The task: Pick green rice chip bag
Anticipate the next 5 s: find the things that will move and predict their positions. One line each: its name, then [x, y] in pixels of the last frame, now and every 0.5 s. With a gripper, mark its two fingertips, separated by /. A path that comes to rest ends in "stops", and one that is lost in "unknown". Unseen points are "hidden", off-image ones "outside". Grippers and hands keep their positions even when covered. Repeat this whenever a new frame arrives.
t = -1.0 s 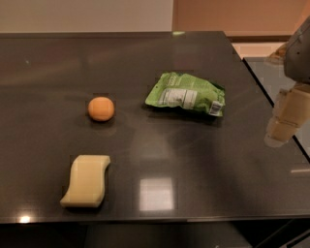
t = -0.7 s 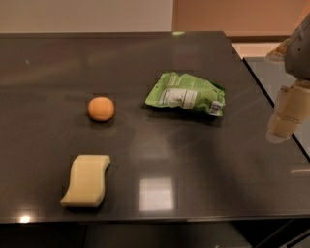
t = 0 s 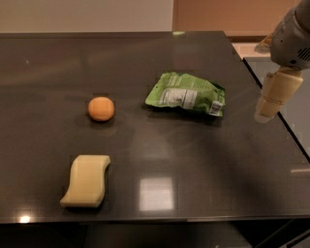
green rice chip bag: [186, 94] [186, 94] [186, 94] [186, 94] [186, 94] [186, 94] [185, 93] [185, 93] [184, 92] [183, 85] [183, 77]
robot gripper: [262, 119]/[257, 50] [245, 116]/[242, 53] [229, 112]/[228, 56] [216, 111]/[216, 60] [209, 114]/[210, 65] [204, 114]/[205, 72] [202, 110]/[203, 78] [200, 106]/[201, 85] [200, 102]/[200, 85] [200, 95]/[200, 79] [203, 88]/[202, 71]

